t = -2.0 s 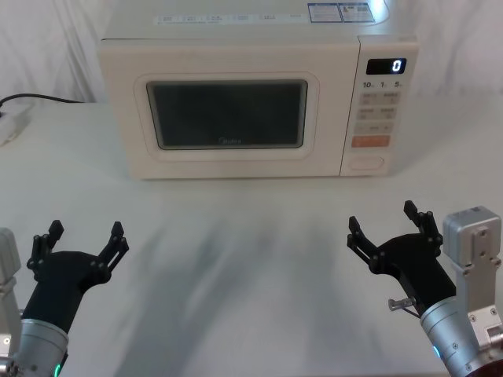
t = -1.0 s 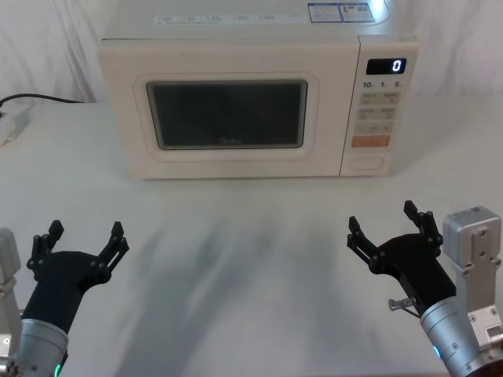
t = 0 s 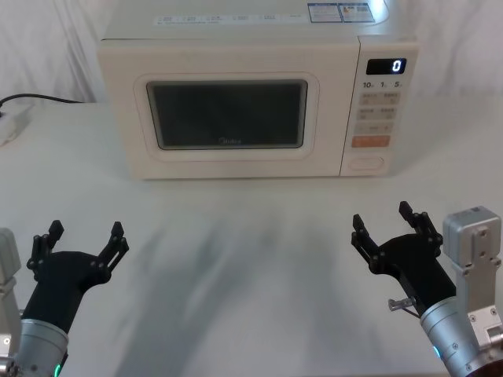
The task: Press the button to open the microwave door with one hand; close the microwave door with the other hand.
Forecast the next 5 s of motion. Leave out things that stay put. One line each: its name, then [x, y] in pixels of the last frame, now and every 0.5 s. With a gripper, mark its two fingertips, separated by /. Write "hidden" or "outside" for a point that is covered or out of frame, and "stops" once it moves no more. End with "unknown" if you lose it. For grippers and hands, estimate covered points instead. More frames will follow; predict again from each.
right gripper: [357, 218]/[404, 204] [369, 218]/[392, 211] [376, 218]/[388, 215] [380, 217]/[386, 216] [380, 214]/[385, 212] [369, 200]/[375, 198] [360, 185]/[365, 183] [363, 171]/[368, 171] [365, 166]/[370, 165] [367, 162]/[372, 162] [370, 160]/[376, 159]

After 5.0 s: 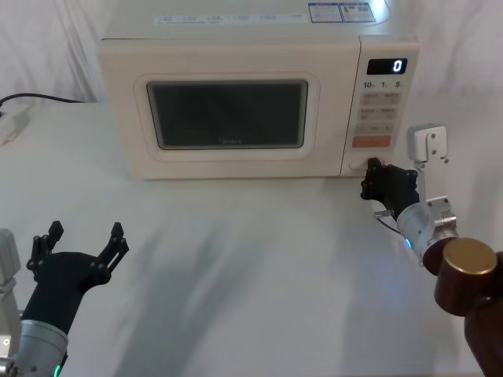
cream microwave door: [232, 108] [232, 108] [232, 108] [232, 121] [211, 152] [186, 175] [170, 185] [160, 191] stops
right gripper: [370, 160]/[376, 159] [371, 159]/[376, 159] [370, 159]/[376, 158] [371, 158]/[376, 157] [371, 158]/[376, 158] [373, 161]/[379, 161] [377, 166]/[382, 165] [379, 174]/[384, 173] [378, 182]/[383, 181] stops

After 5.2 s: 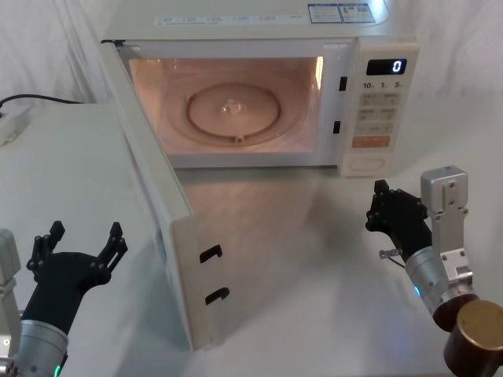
cream microwave door: [160, 191] [160, 191] [160, 191] [160, 191] [160, 191] [160, 191] [170, 185] [201, 166] [223, 145] [231, 130] [232, 120]
left gripper: [59, 225]/[116, 225] [70, 226]/[104, 226] [80, 227]/[91, 228] [81, 218]/[87, 218] [81, 183]/[88, 183] [96, 150]/[103, 151] [129, 133]/[136, 134] [165, 118]/[172, 119] [197, 101]/[203, 103] [215, 91]/[220, 92] [228, 81]/[234, 81]

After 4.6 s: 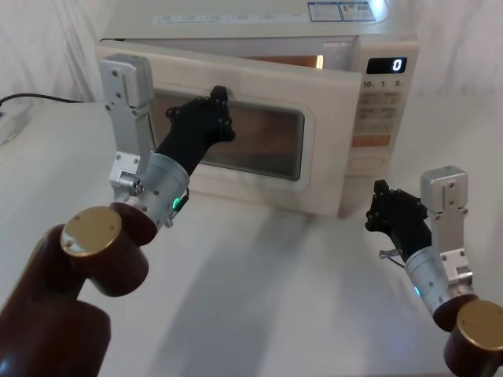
cream microwave door: [232, 127] [232, 119] [232, 114] [232, 110] stops
left gripper: [218, 89]/[223, 90] [230, 79]/[237, 79] [233, 73]/[239, 73] [236, 67]/[242, 68] [229, 71]/[234, 72] [215, 82]/[220, 83] [176, 134]/[182, 135] [138, 185]/[144, 186] [130, 193]/[136, 194] [129, 191]/[135, 191] [129, 188]/[135, 188]

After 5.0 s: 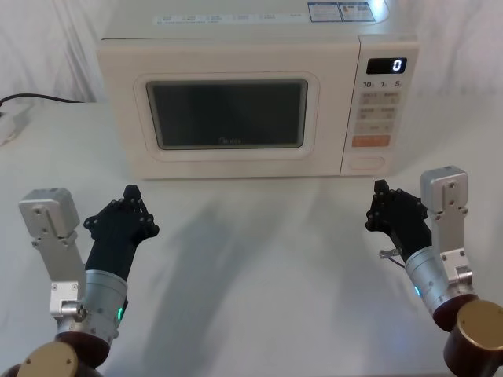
left gripper: [129, 188]/[135, 188] [129, 188]/[135, 188] [130, 188]/[135, 188] [130, 188]/[135, 188] [129, 188]/[136, 188] [127, 187]/[140, 187] [122, 187]/[145, 186] [115, 187]/[152, 185] [108, 188]/[159, 185] stops
right gripper: [377, 183]/[383, 182] [377, 183]/[383, 182] [374, 183]/[385, 181] [364, 185]/[394, 178] [355, 186]/[402, 175] stops

